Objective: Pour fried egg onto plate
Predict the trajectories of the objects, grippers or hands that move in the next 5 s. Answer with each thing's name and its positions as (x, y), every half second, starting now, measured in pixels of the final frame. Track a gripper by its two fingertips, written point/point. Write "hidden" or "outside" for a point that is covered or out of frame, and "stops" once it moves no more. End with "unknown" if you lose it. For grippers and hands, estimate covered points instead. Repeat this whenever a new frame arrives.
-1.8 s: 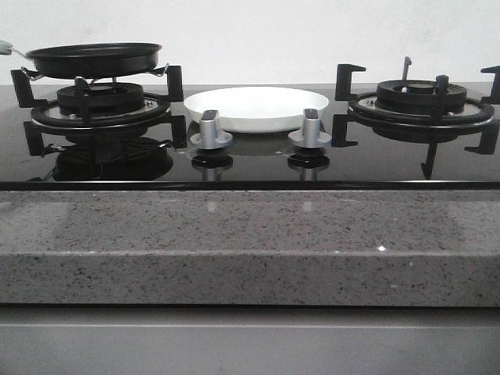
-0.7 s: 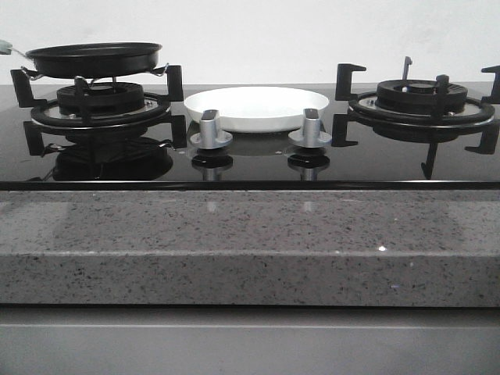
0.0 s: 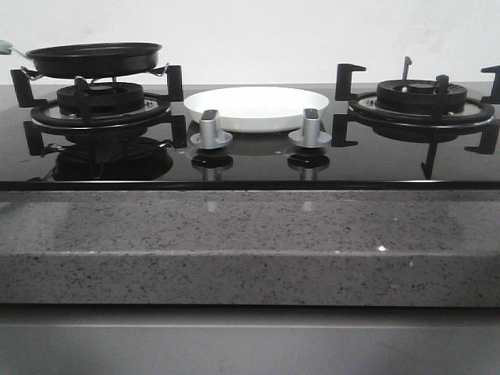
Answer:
white plate: (256, 109) (256, 109) (256, 109) (256, 109) (256, 109) (256, 109) (256, 109) (256, 97) (256, 79) (254, 80) (249, 113)
robot's right gripper: outside outside outside outside/(487, 1) (337, 38)/(368, 44) (317, 83)/(344, 85) (310, 102)/(336, 104) (318, 98)/(320, 98) (316, 38)/(318, 38) (328, 73)/(330, 73) (326, 84)/(329, 85)

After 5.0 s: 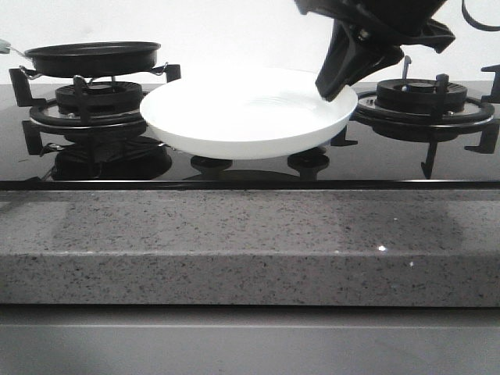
black frying pan: (92, 60) (92, 60) (92, 60) (92, 60) (93, 57) (94, 54) (102, 36) (122, 7) (153, 0) (184, 0) (216, 0)
fried egg: hidden hidden hidden hidden hidden (97, 55) (101, 39) hidden hidden hidden (218, 3)

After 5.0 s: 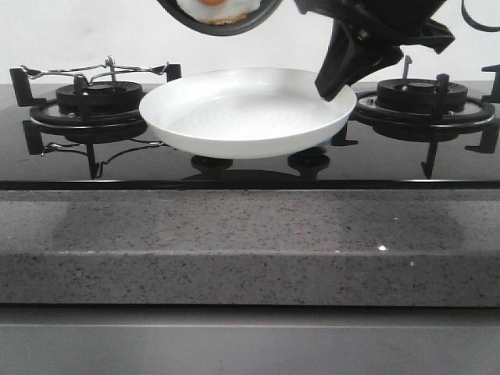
white plate: (248, 113) (248, 113) (248, 113) (248, 113) (248, 113) (248, 113) (248, 113) (248, 113) (248, 113) (248, 113) (250, 86)
black frying pan: (216, 0) (200, 0) (169, 0) (95, 1) (84, 6) (85, 25) (85, 45) (86, 60) stops
fried egg: (218, 3) (240, 57) (258, 100) (258, 100) (258, 100) (258, 100) (258, 100) (258, 100) (258, 100) (258, 100) (260, 73)

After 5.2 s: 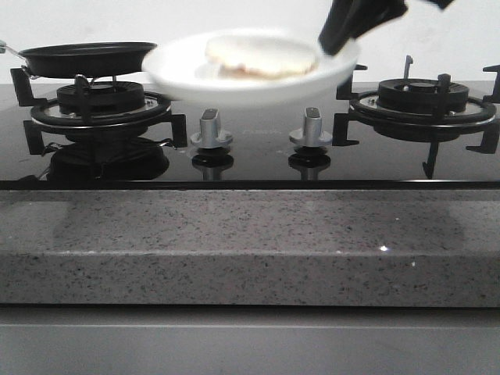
white plate: (251, 69) (250, 86) (250, 103) (249, 113) stops
fried egg: (262, 56) (260, 75) (259, 94) (258, 105) stops
robot's right gripper: (330, 39)/(332, 40) (322, 30)/(324, 30) (312, 84)/(314, 85) (309, 76)/(331, 82) outside outside outside outside outside stops

